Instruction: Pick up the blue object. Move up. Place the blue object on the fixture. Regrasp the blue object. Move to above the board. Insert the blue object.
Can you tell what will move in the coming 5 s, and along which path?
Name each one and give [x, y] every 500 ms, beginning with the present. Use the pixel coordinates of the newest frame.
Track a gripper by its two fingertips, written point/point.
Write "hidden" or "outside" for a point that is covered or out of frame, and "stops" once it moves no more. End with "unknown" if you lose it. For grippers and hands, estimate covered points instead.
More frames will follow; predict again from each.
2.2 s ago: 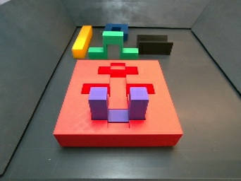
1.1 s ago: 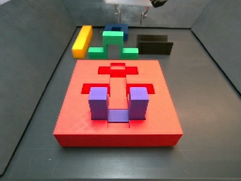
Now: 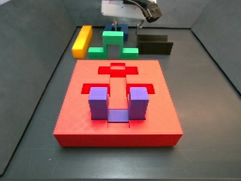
blue U-shaped block: [116, 32] [118, 32] [119, 32] [119, 32] [122, 28] [127, 22] [131, 17] [142, 11] [150, 12] [154, 20] [156, 27]
gripper: [136, 34]/[117, 33] [130, 35]/[121, 34] [131, 35]/[122, 34] [131, 36]/[122, 35] [133, 35]/[124, 34] [134, 24]/[125, 23] [145, 20]/[135, 20] [159, 11]/[148, 11] [168, 9]/[156, 9] [172, 16]/[160, 16] [174, 23]/[162, 23]

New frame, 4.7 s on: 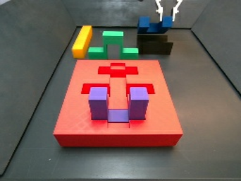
blue U-shaped block: [155, 25] [157, 28] [162, 27] [162, 31] [158, 34] [156, 37] stops
gripper: [172, 21]/[161, 21] [176, 23]/[164, 23] [181, 21]/[169, 22] [181, 25]/[169, 26] [176, 27]/[164, 28] [179, 30]/[158, 31] [187, 19]/[160, 20] [198, 9]/[171, 9] [210, 0]/[181, 0] outside outside

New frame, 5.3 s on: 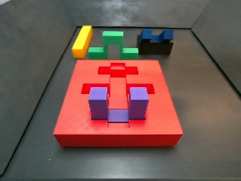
blue U-shaped block: [156, 38] [156, 38] [156, 38] [156, 38] [156, 38] [155, 38] [155, 38] [154, 37] [154, 37] [154, 37] [156, 32]
gripper: outside outside [200, 9]/[172, 10] [188, 19]/[162, 21] [183, 27]/[159, 29] [180, 32]/[156, 34] [178, 36]/[154, 37] [174, 36]/[159, 37] [171, 36]/[160, 37] stops

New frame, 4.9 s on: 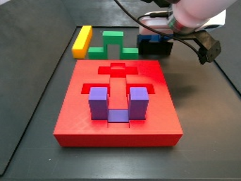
blue U-shaped block: [154, 37] [163, 11] hidden hidden hidden hidden [117, 1] [132, 18] [140, 34] [136, 40] [133, 42]
gripper: [171, 36]/[161, 37] [180, 10]/[168, 10] outside outside outside outside outside [163, 2]/[144, 2] [167, 28]/[149, 29] [162, 28]/[145, 31] [160, 29]/[143, 30]

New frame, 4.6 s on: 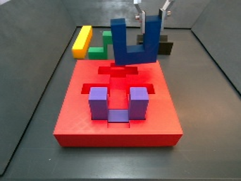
blue U-shaped block: [136, 41] [132, 42] [129, 43] [126, 46] [123, 48] [117, 50] [116, 51] [118, 53] stops
gripper: [160, 29]/[143, 31] [160, 30]/[143, 30] [152, 34]/[135, 35] [143, 40]/[127, 39] [144, 41]/[128, 41] [144, 43]/[128, 43] [139, 43]/[123, 44] [141, 44]/[125, 45] [143, 46]/[127, 46] stops

